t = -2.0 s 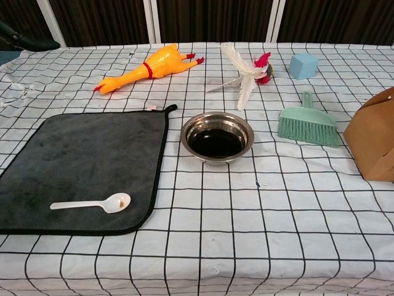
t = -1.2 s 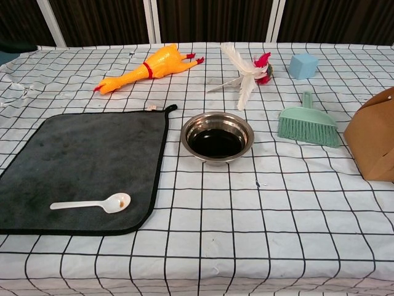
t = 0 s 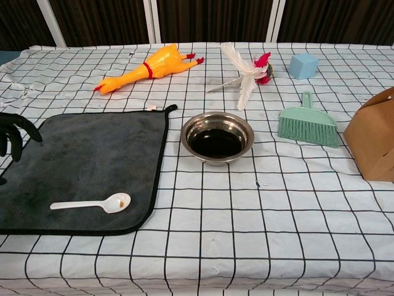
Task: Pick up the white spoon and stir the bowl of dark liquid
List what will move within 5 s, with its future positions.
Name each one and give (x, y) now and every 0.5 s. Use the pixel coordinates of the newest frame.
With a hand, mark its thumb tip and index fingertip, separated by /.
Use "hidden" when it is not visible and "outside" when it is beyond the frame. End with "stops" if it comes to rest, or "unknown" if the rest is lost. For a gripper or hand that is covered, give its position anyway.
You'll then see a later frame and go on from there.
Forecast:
white plastic spoon: (96, 203) (96, 203) (96, 203) (96, 203) (96, 203) (95, 202) (95, 202) (95, 206) (94, 196) (110, 138) (156, 71)
five-fingered robot hand: (5, 181)/(40, 140) (44, 206)/(75, 170) (70, 212)/(87, 193) (67, 210)/(78, 199) (61, 209)/(71, 199) (60, 208)/(69, 198) (61, 208)/(70, 198) (61, 206)/(70, 198) (62, 191)/(70, 183) (77, 129)/(85, 121) (132, 47)/(142, 39)

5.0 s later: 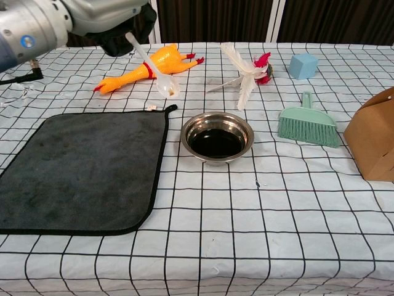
white plastic spoon: (156, 71) (210, 82) (227, 99) (221, 112) (228, 117) (238, 126) (229, 128) (216, 130) (203, 125) (217, 122) (236, 130)
five-fingered robot hand: (132, 47)/(142, 39) (197, 53)/(208, 50) (220, 70)/(231, 68) (217, 86)/(228, 84) (224, 94)/(235, 91) (237, 100)/(248, 97) (228, 100)/(239, 100) (215, 101)/(226, 101) (201, 98)/(212, 98) (215, 96)/(227, 96) (238, 104)/(249, 103)

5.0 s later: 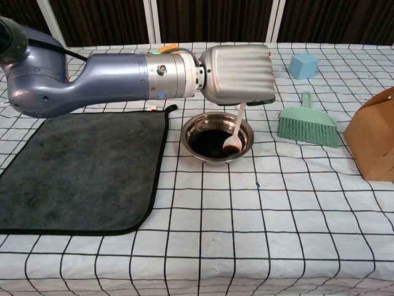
white plastic spoon: (236, 130) (226, 133) (208, 127) (214, 122) (233, 128) (233, 133) (214, 132) (210, 123) (233, 121) (234, 133) (221, 135)
five-fingered robot hand: (238, 104)/(249, 103) (226, 105)/(237, 105) (207, 99)/(218, 99) (213, 96)/(224, 96) (232, 102)/(242, 101) (236, 107)/(247, 108) (211, 105)/(222, 106) (207, 97)/(218, 97) (231, 96)/(241, 96) (240, 107)/(250, 108) (223, 108)/(233, 111)

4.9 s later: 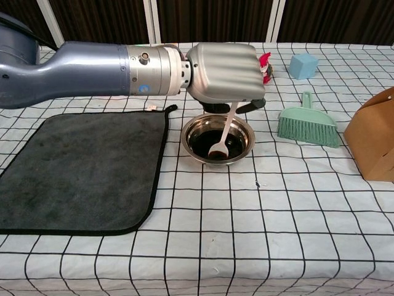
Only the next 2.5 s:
white plastic spoon: (223, 136) (209, 134) (215, 124) (226, 124) (224, 133) (216, 136)
five-fingered robot hand: (228, 109)/(238, 111) (203, 108)/(212, 109) (211, 98)/(220, 98) (222, 97)/(232, 97) (218, 104)/(230, 103) (203, 102)/(235, 90)

